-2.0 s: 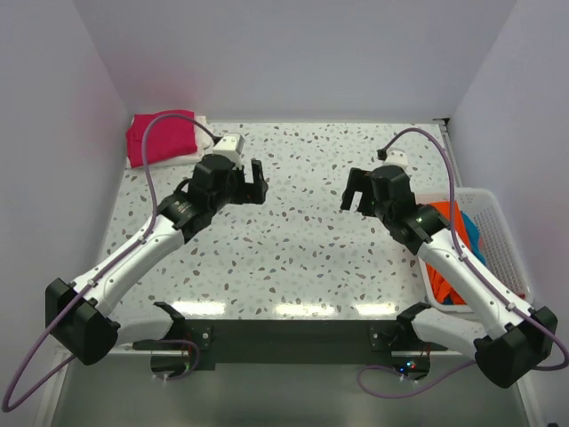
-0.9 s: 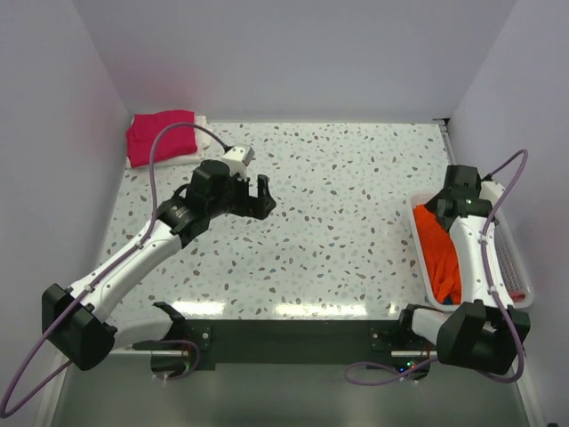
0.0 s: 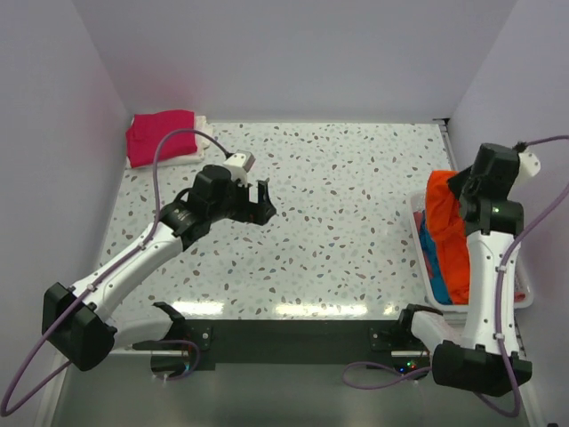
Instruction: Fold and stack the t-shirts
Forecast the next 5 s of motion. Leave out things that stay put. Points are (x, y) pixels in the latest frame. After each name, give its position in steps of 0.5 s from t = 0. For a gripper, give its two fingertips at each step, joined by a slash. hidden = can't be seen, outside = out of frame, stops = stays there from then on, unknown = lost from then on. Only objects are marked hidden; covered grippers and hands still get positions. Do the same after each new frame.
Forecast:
orange t-shirt: (453, 233) (341, 128) (306, 187) (292, 213) (292, 213) (292, 213) (292, 213) (296, 211) (297, 211) (297, 210) (306, 180)
robot's left gripper: (247, 203)/(274, 210) (218, 184)/(247, 185) (203, 182)/(233, 178) (224, 232)/(245, 225) (262, 246)/(281, 247) (275, 254)/(293, 259) (282, 260)/(282, 260) (267, 233)/(269, 233) (281, 262)/(292, 269) (279, 262)/(279, 262) (216, 203)/(216, 203)
robot's right gripper: (458, 180)/(459, 180) (334, 94)/(334, 94) (336, 137)/(348, 144) (324, 203)/(342, 207) (338, 208)/(355, 210) (344, 211)/(360, 213) (349, 205)/(350, 205) (359, 171)/(359, 171) (353, 176)/(353, 176) (353, 168)/(353, 168) (362, 125)/(362, 125)

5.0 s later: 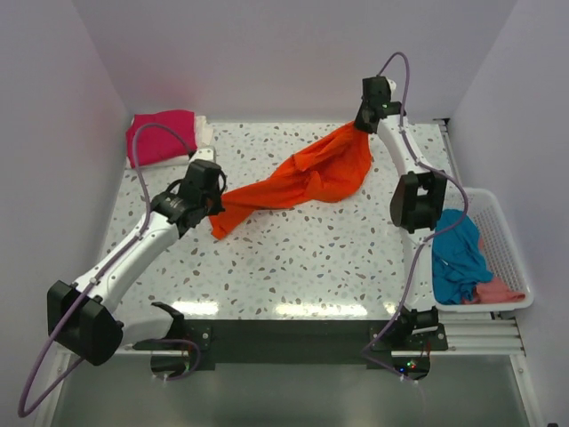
orange t-shirt: (307, 178) (298, 185) (297, 185) (295, 185) (291, 183) (286, 180) (286, 147) (285, 65) (284, 151) (286, 183) (288, 184)
robot's left gripper: (215, 203)/(215, 203) (207, 208)/(207, 208) (207, 206)/(207, 206) (202, 204)/(202, 204) (192, 186)/(192, 186) (166, 149)/(166, 149) (186, 81)/(186, 81) (159, 14)/(159, 14) (194, 192)/(194, 192) (197, 226)/(197, 226) (198, 225)/(198, 225)
robot's right gripper: (362, 128)/(362, 128) (352, 156)/(372, 161) (326, 190)/(344, 195) (330, 199)/(330, 199) (370, 151)/(370, 151) (398, 130)/(398, 130) (364, 65)/(364, 65) (379, 22)/(379, 22) (352, 185)/(353, 185) (356, 223)/(375, 230) (341, 247)/(355, 252)

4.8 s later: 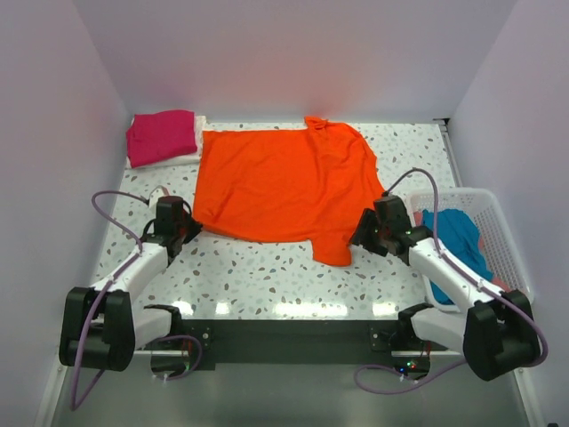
robot's left gripper: (198, 225)/(198, 225) (199, 225)/(200, 225) (199, 220)/(199, 219) (199, 217)/(199, 217) (199, 218)/(199, 218) (199, 223)/(199, 223) (194, 239)/(194, 239) (188, 240)/(188, 240) (190, 221)/(190, 220) (196, 201)/(196, 201) (197, 188)/(199, 186)
robot's right gripper: (351, 240)/(365, 246) (346, 263)/(346, 263) (345, 235)/(345, 235) (334, 250)/(352, 249) (343, 264)/(357, 266) (344, 264)/(345, 264) (363, 261)/(363, 261) (375, 229)/(375, 229) (372, 189)/(372, 189) (362, 161)/(362, 161) (361, 152)/(361, 152)

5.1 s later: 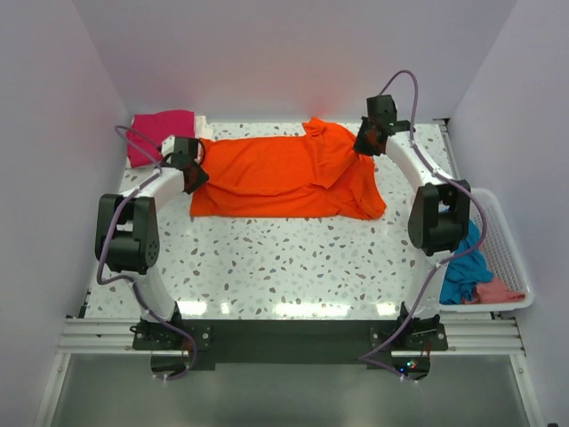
robot's left gripper: (194, 186)/(201, 181) (180, 201)/(197, 186) (188, 224)/(202, 212) (195, 219)/(204, 210) (196, 214)/(198, 212) (193, 211)/(194, 211) stops
robot's right gripper: (358, 151)/(358, 151) (346, 146)/(362, 151) (334, 175)/(347, 179) (326, 178)/(338, 182) (326, 183)/(328, 184) (323, 168)/(323, 168) (328, 183)/(333, 185) (322, 187)/(332, 191) (323, 189)/(325, 190) (319, 172)/(319, 172) (317, 172)/(333, 175)

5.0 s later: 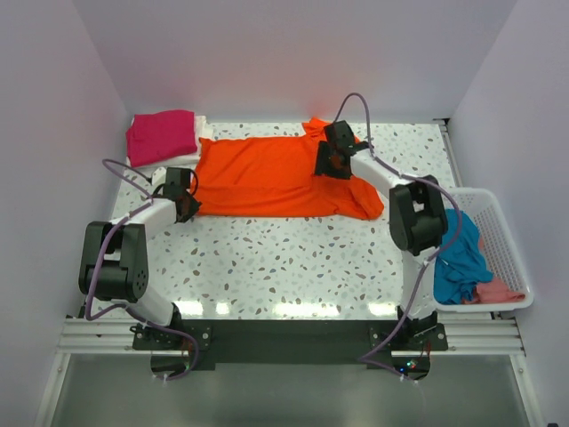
orange t-shirt: (287, 174) (287, 174) (287, 174) (287, 174) (287, 177) (287, 197) (290, 210) stops
robot's left gripper: (191, 211)/(191, 211) (188, 211)/(189, 211) (188, 215)/(188, 215) (187, 214)/(187, 214) (183, 216)/(183, 216) (179, 240)/(179, 240) (164, 226)/(180, 212) (175, 175)/(189, 168) (186, 172)/(197, 169) (191, 171)/(201, 168) (195, 168)/(200, 166)
robot's right gripper: (319, 173)/(336, 176) (363, 207)/(378, 211) (362, 217)/(380, 223) (371, 213)/(373, 214) (385, 207)/(385, 207) (393, 225)/(393, 225) (384, 207)/(404, 220) (361, 150)/(372, 153) (357, 154)/(368, 157) (357, 161)/(368, 163) (361, 164)/(362, 164)

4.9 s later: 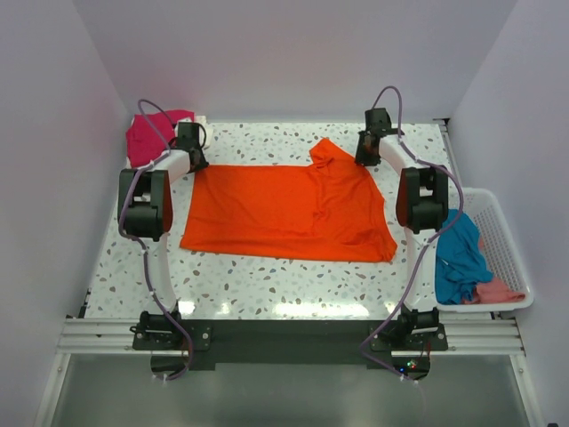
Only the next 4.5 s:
orange t-shirt: (290, 209) (290, 209) (290, 209) (290, 209) (290, 209) (290, 209) (290, 204) (289, 210) (288, 217) (288, 222)
robot's left gripper: (195, 168)/(200, 166) (193, 166)/(203, 163) (197, 163)/(204, 161) (197, 163)/(201, 162) (198, 164)/(201, 163) (199, 163)/(200, 163) (194, 153)/(195, 152) (191, 163)/(191, 163) (180, 178)/(180, 178) (180, 199)/(182, 198)
robot's right gripper: (359, 163)/(364, 164) (363, 164)/(363, 164) (363, 164)/(363, 164) (363, 164)/(363, 164) (363, 164)/(363, 164) (365, 161)/(365, 161) (371, 153)/(371, 153) (375, 164)/(375, 164) (377, 188)/(377, 188) (379, 208)/(380, 209)

